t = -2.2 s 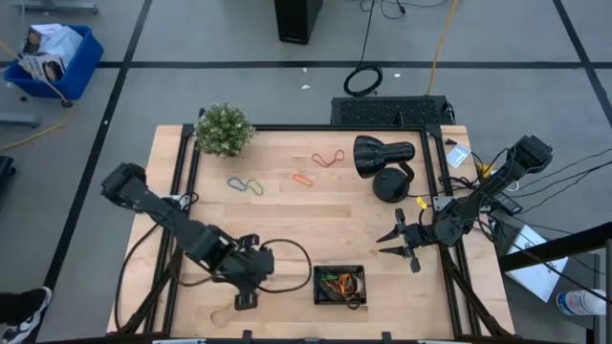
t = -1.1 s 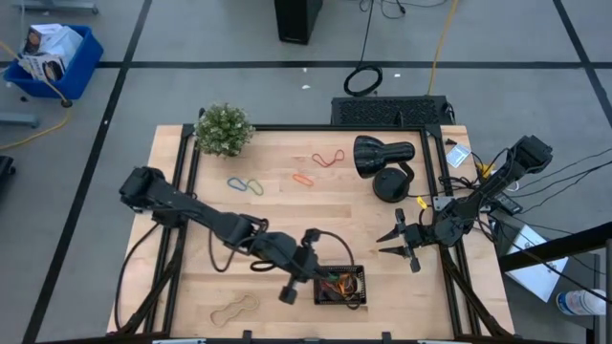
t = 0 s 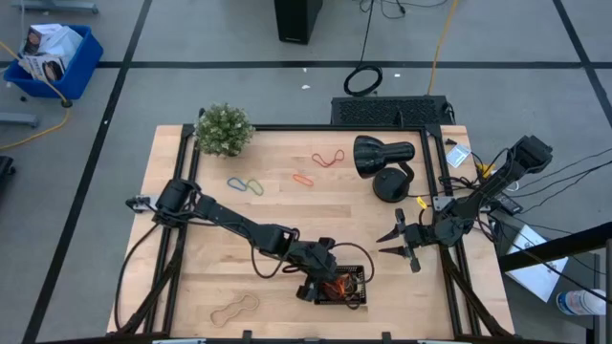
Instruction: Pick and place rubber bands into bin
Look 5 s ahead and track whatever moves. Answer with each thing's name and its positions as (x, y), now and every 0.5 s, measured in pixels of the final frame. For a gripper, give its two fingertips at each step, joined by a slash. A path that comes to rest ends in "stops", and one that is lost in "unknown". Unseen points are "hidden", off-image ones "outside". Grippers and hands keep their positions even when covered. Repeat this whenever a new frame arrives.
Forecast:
large beige rubber band: (235, 310) (235, 310) (235, 310) (235, 310) (235, 310) (235, 310) (235, 310) (235, 310) (238, 308) (260, 303) (296, 296)
robot's left gripper: (336, 280)/(335, 283) (328, 277)/(327, 280) (317, 273)/(312, 287) (287, 268)/(285, 284) (261, 277)/(256, 291) (256, 285)/(253, 297) (254, 288)/(251, 300) (252, 290)/(249, 301) (252, 293)/(252, 294) (284, 284)/(284, 284) (329, 271)/(329, 271)

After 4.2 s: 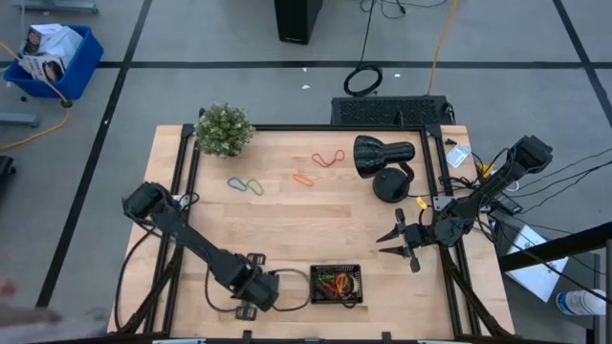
large beige rubber band: (239, 307) (274, 300) (310, 294) (337, 288) stops
robot's left gripper: (259, 292)/(259, 292) (310, 282)/(310, 283) (338, 276)/(338, 276) (344, 279)/(344, 279) (341, 280)/(341, 282) (341, 279)/(341, 282) (336, 280)/(333, 292) (329, 262)/(324, 278) (275, 208)/(276, 222) (265, 174)/(264, 188) (261, 177)/(256, 188)

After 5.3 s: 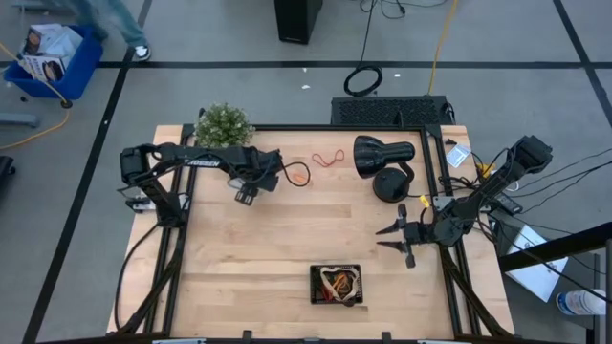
light green rubber band: hidden hidden hidden hidden hidden hidden hidden hidden (291, 214) (307, 246) (321, 271)
robot's left gripper: (261, 177)/(256, 188) (264, 178)/(261, 186) (262, 180)/(260, 185) (259, 182)/(257, 187) (259, 186)/(257, 190) (259, 186)/(257, 190) (258, 189)/(257, 189) (259, 187)/(259, 187) (284, 202)/(284, 202) (308, 245)/(308, 245) (324, 277)/(324, 277)

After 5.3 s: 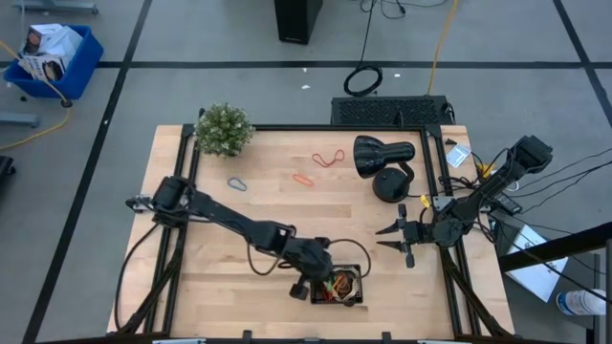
robot's left gripper: (329, 282)/(329, 282) (326, 279)/(325, 281) (322, 277)/(319, 285) (300, 247)/(298, 255) (259, 197)/(259, 204) (239, 186)/(238, 193) (242, 176)/(240, 183) stops

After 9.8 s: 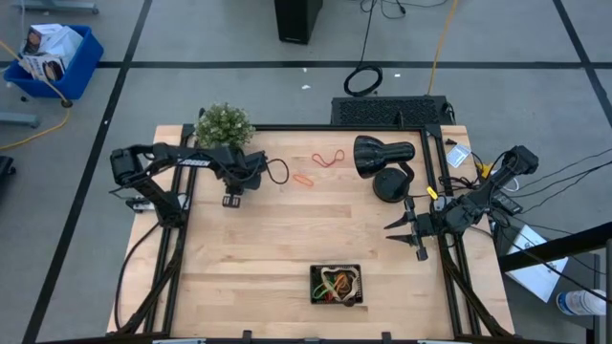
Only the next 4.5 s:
blue rubber band: hidden hidden hidden hidden (264, 189) (301, 225) (321, 261) (327, 281) (325, 286) (324, 287)
robot's left gripper: (236, 189)/(235, 193) (239, 186)/(239, 190) (240, 187)/(240, 188) (239, 183)/(239, 183) (264, 184)/(264, 184) (304, 217)/(304, 217) (328, 265)/(328, 265) (331, 279)/(331, 279) (324, 286)/(323, 287) (325, 286)/(324, 287)

